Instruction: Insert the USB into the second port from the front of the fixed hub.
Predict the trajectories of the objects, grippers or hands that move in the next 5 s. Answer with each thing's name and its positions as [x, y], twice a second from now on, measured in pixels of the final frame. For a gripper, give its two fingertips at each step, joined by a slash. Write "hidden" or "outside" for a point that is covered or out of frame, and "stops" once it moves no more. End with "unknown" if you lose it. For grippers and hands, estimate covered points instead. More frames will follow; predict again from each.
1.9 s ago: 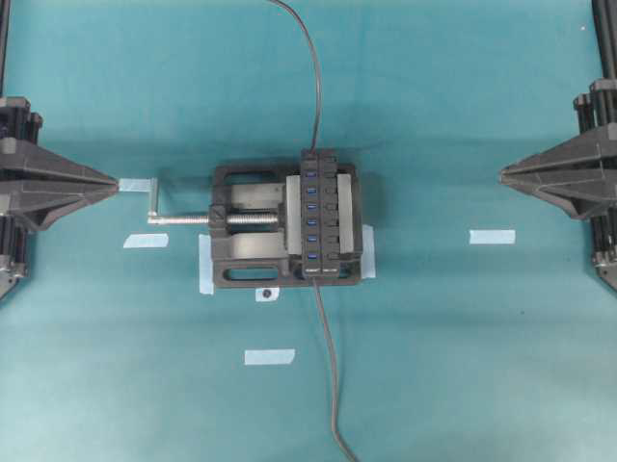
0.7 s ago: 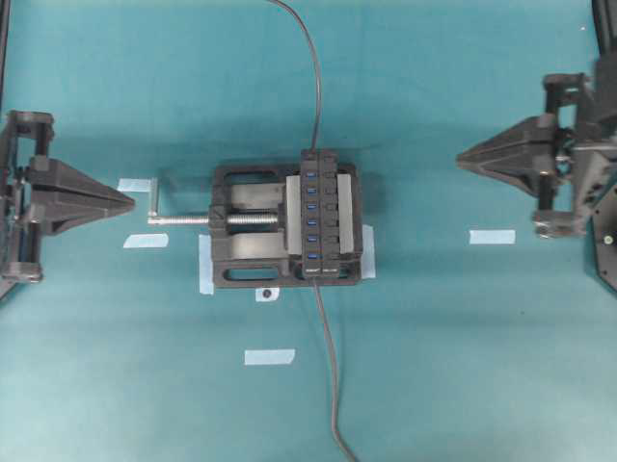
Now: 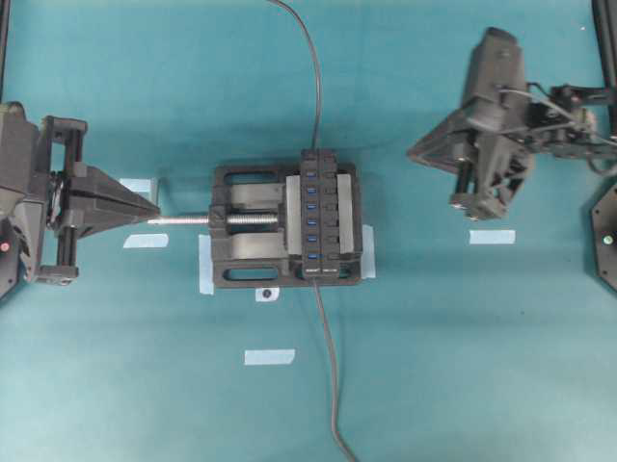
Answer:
robot's right gripper: [412, 152]/[412, 152] [376, 148]/[376, 148] [349, 148]/[349, 147] [333, 149]/[333, 149] [329, 152]/[329, 149] [318, 176]/[329, 125] [306, 173]/[317, 124] [303, 171]/[314, 123] [302, 166]/[310, 129] [305, 149]/[306, 144] [305, 151]/[306, 147]

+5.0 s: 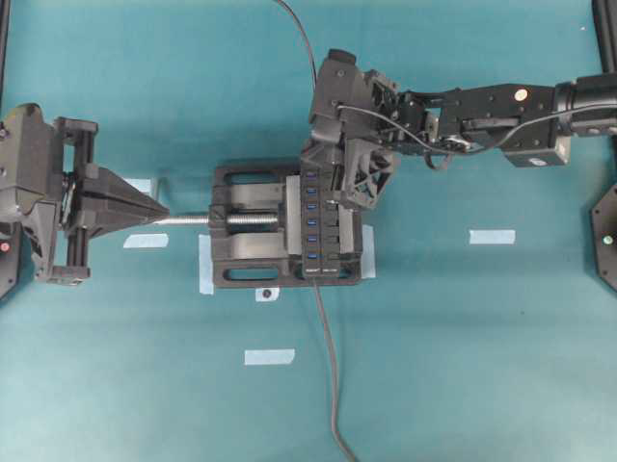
black USB plug with cable: [310, 153] [310, 151] [307, 148] [306, 154] [304, 179] [304, 205] [308, 223] [310, 229] stops
robot's right gripper: [304, 151]/[306, 146] [303, 146]/[304, 141] [304, 144]/[305, 140] [301, 149]/[303, 145] [299, 176]/[300, 171] [298, 203]/[299, 199] [304, 222]/[305, 217] [304, 227]/[305, 223] stops

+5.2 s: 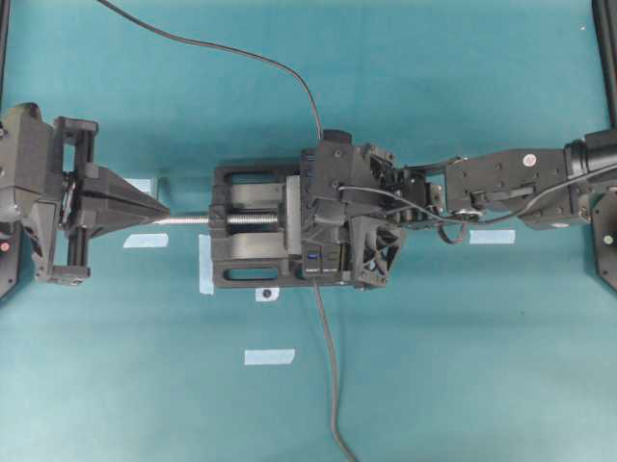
robot's right gripper: [305, 229]/[306, 225] [307, 231]/[307, 226] [311, 231]/[311, 226] [314, 233]/[315, 229] [314, 234]/[315, 229] [309, 233]/[310, 227] [300, 251]/[306, 201] [299, 250]/[305, 200] [303, 251]/[309, 201] [320, 246]/[325, 194] [336, 243]/[341, 189]

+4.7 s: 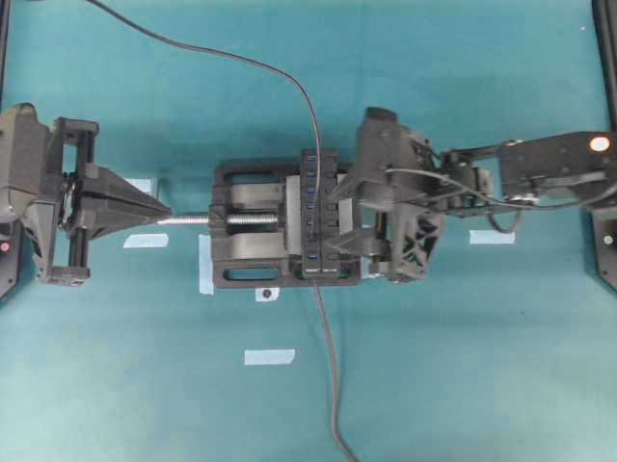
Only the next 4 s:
robot's right gripper: [329, 245]/[334, 191] [342, 243]/[346, 188] [348, 239]/[352, 185] [355, 236]/[358, 181] [361, 237]/[363, 181] stops

